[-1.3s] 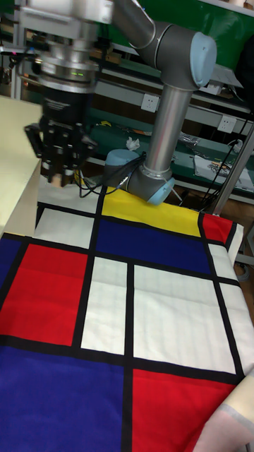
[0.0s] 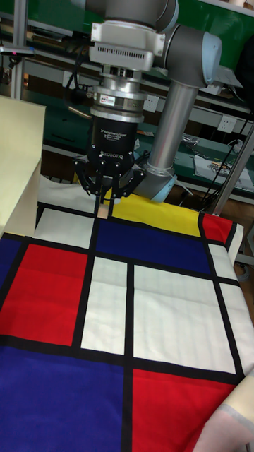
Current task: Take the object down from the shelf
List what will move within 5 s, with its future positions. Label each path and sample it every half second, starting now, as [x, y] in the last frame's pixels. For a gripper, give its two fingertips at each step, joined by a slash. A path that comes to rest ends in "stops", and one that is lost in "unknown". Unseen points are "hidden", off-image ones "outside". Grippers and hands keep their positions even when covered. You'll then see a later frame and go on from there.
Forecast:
small wooden block: [103, 211] [101, 199] [99, 187] [96, 180] [95, 179] [98, 185] [99, 212] [99, 257] [98, 285] [94, 290] [90, 295]
black two-finger gripper: [96, 216]/[110, 218] [93, 204]/[108, 206] [91, 191]/[105, 194] [89, 184]/[103, 188] [88, 183]/[101, 186] [91, 189]/[105, 192] [92, 216]/[105, 219] [92, 260]/[106, 263] [91, 289]/[104, 292] [88, 294]/[100, 297] [84, 299]/[96, 303]

